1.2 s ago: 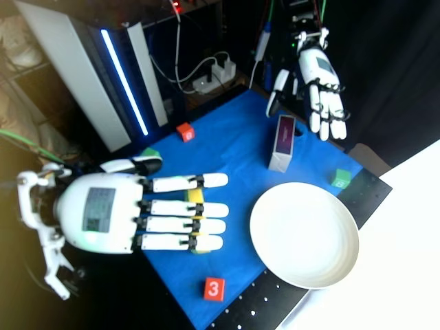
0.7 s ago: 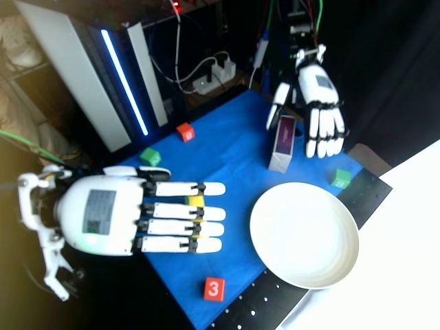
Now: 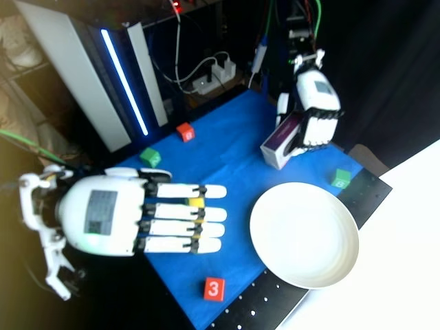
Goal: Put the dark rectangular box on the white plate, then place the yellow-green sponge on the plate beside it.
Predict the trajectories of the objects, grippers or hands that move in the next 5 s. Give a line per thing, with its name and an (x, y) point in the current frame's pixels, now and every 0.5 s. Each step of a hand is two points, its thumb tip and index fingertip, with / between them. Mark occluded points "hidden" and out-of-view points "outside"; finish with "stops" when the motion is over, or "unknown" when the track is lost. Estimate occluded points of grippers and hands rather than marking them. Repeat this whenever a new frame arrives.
dark purple rectangular box: (283, 140) (307, 165) (330, 190) (327, 204) (317, 221) stops
yellow-green sponge: (197, 221) (197, 221) (197, 221) (197, 221) (197, 221) (197, 221) (196, 221) (200, 219) (217, 216) (260, 217) (284, 222)
left robot hand: (170, 177)/(226, 191) (174, 180)/(229, 195) (177, 183)/(232, 198) (187, 179)/(244, 187) (189, 178)/(246, 189) (182, 188)/(242, 197) (176, 202)/(228, 213) (178, 212)/(220, 220) (200, 212)/(232, 214) (245, 209)/(278, 214) (268, 209)/(304, 220)
right robot hand: (278, 129)/(291, 154) (297, 157)/(315, 180) (316, 184)/(340, 207) (313, 197)/(341, 222) (305, 183)/(357, 221) (286, 147)/(341, 178) (274, 128)/(324, 149) (266, 120)/(313, 135) (262, 117)/(307, 132) (261, 113)/(308, 126) (264, 114)/(311, 127)

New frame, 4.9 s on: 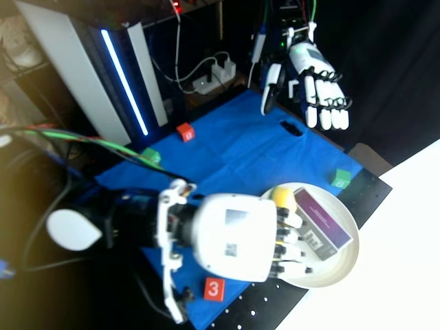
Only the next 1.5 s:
yellow-green sponge: (283, 222) (286, 223) (289, 225) (292, 226)
left robot hand: (269, 212)/(301, 222) (262, 200)/(315, 212) (256, 188)/(328, 203) (250, 176)/(342, 193)

